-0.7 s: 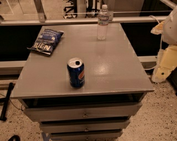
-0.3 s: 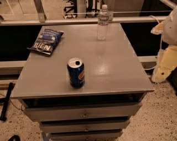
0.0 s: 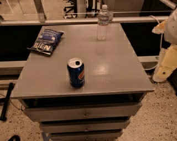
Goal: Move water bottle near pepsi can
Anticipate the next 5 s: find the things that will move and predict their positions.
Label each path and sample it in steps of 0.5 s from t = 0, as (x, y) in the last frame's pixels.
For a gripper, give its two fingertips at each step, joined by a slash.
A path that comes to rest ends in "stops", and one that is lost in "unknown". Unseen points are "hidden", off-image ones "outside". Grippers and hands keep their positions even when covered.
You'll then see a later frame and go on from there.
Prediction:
robot gripper with yellow fingers: (156, 80)/(153, 31) (143, 67)/(145, 24) (134, 57)/(139, 18) (128, 52)/(136, 14) (122, 48)/(133, 15) (112, 43)/(129, 15) (106, 37)/(125, 12) (100, 32)/(121, 12) (97, 30)/(116, 13) (97, 27)/(108, 16) (98, 25)/(105, 18)

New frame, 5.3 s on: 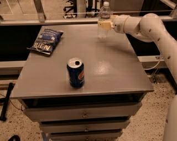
clear plastic water bottle: (104, 21) (103, 24) (103, 31) (102, 40) (98, 46) (97, 51) (97, 56) (95, 59) (92, 60) stops
robot gripper with yellow fingers: (98, 24)/(104, 18) (97, 27)/(103, 19) (98, 36)/(103, 25) (97, 46)/(102, 33) (94, 52)/(98, 38) (94, 58)/(97, 42) (93, 64)/(96, 46) (92, 67)/(94, 49) (90, 67)/(92, 50) (94, 73)/(92, 47) (103, 80)/(91, 45)

